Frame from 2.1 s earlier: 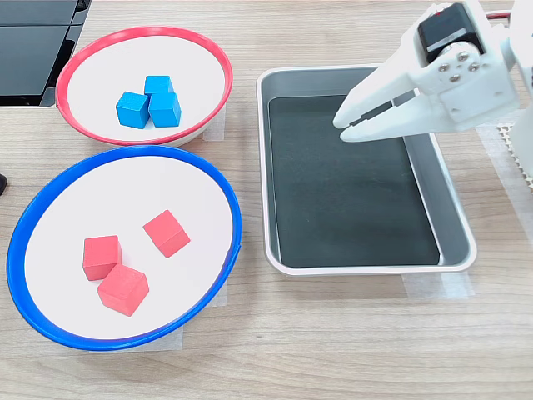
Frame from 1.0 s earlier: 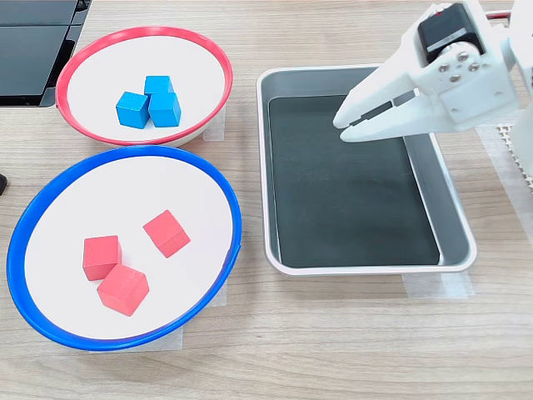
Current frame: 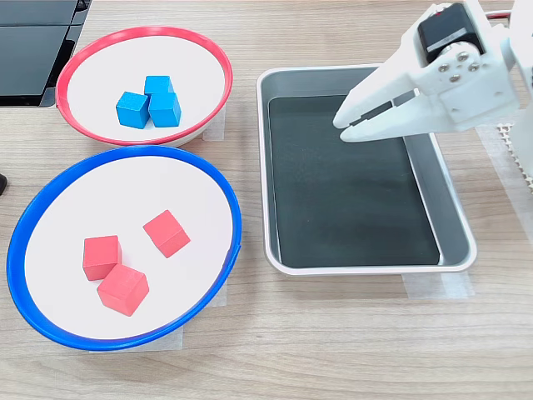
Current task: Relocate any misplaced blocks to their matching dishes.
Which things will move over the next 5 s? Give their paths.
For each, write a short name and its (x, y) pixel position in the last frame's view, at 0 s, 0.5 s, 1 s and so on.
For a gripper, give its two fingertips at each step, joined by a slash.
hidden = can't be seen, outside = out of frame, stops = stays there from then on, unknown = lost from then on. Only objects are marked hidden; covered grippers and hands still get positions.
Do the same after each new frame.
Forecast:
blue cube: (165, 109) (165, 109) (165, 109) (165, 109) (165, 109) (165, 108) (164, 103) (161, 105) (148, 133) (135, 162) (134, 199)
blue cube: (159, 90) (159, 90) (159, 90) (159, 90) (159, 90) (158, 89) (148, 86) (141, 82) hidden hidden hidden
gripper: (356, 105)/(356, 105) (358, 103)/(358, 103) (279, 18)/(279, 18) (195, 37)/(189, 39) (181, 67)/(176, 91) (186, 84)/(181, 110) (171, 86)/(165, 110) (171, 98)/(171, 99) (156, 67)/(156, 68) (143, 150)/(142, 151) (145, 186)/(131, 193)

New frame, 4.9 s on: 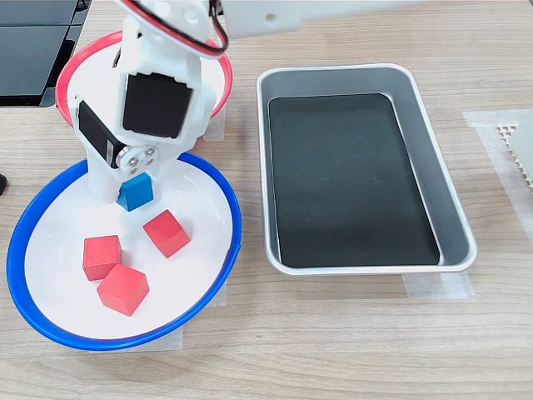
blue cube: (134, 191) (134, 233) stops
red cube: (167, 233) (167, 243) (167, 243) (167, 243) (167, 243) (170, 241) (170, 225) (164, 167) (157, 110) (160, 95) (170, 110)
gripper: (148, 183)/(142, 185) (150, 177)/(120, 192) (187, 199)/(161, 219) (188, 209)/(163, 229) (190, 216)/(170, 233) (187, 224)/(172, 237) (186, 219)/(185, 220) (164, 118)/(163, 119) (154, 77)/(154, 77) (173, 94)/(173, 95) (176, 102)/(172, 117)

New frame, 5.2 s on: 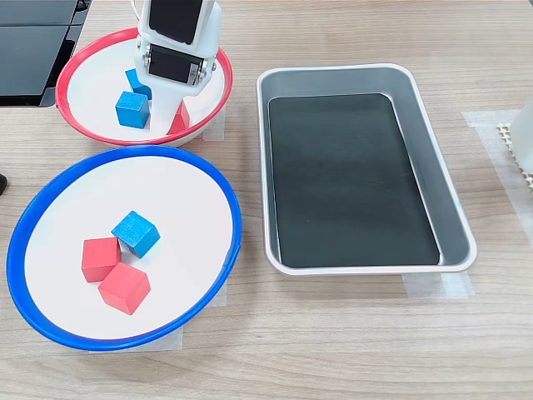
blue cube: (132, 110) (132, 110) (132, 110) (132, 110) (132, 110) (132, 110) (133, 104) (124, 110) (135, 123) (165, 160) (171, 208)
gripper: (168, 100)/(163, 118) (159, 86)/(153, 106) (159, 100)/(154, 120) (154, 98)/(148, 118) (153, 95)/(147, 115) (143, 94)/(137, 114) (142, 94)/(141, 100) (136, 103)/(136, 104) (138, 102)/(138, 103) (175, 148)/(175, 149) (187, 204)/(186, 205)

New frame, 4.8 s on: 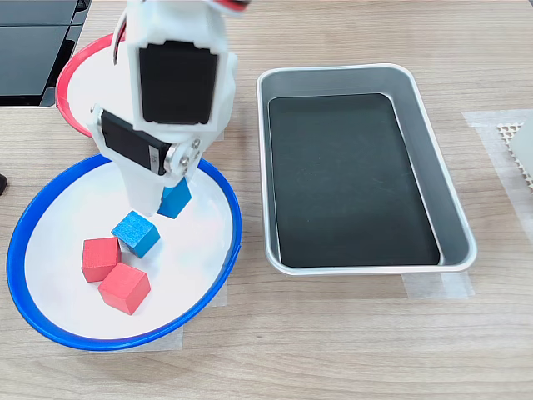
blue cube: (171, 197) (172, 224) (171, 230) (170, 235) (170, 238) (171, 237) (172, 235) (171, 233) hidden hidden hidden
red cube: (124, 288) (124, 288) (124, 288) (124, 288) (124, 288) (126, 287) (130, 284) (133, 279) (134, 249) (129, 186) (123, 124)
gripper: (182, 185)/(182, 186) (184, 210)/(183, 211) (180, 216)/(164, 235) (164, 189)/(148, 210) (138, 234)/(120, 258) (141, 237)/(124, 260) (150, 249)/(133, 273) (153, 256)/(151, 259) (145, 233)/(145, 234) (126, 110)/(125, 110) (116, 63)/(116, 64)

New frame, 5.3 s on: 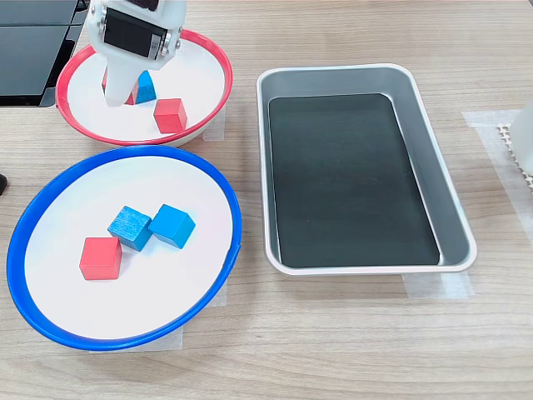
red cube: (120, 86) (137, 112) (142, 122) stops
gripper: (134, 86)/(134, 87) (150, 105)/(148, 110) (142, 101)/(136, 116) (145, 51)/(133, 59) (161, 47)/(142, 53) (156, 63)/(134, 67) (161, 73)/(140, 78) (154, 78)/(136, 82) (153, 81)/(139, 84) (152, 80)/(151, 80) (138, 60)/(137, 60)

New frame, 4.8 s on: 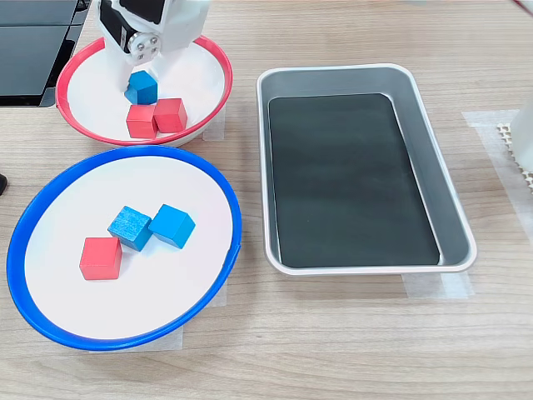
blue cube: (142, 88) (127, 85) (149, 190) (159, 255) (153, 257) (142, 257) (140, 257) (141, 257) (148, 256) stops
gripper: (149, 78)/(148, 78) (138, 91)/(137, 91) (137, 205)/(137, 206) (184, 239)/(182, 242) (176, 226)/(167, 244) (127, 198)/(116, 219) (85, 208)/(79, 232) (92, 212)/(86, 237) (98, 232)/(91, 260) (107, 233)/(100, 263) (118, 238)/(112, 269)

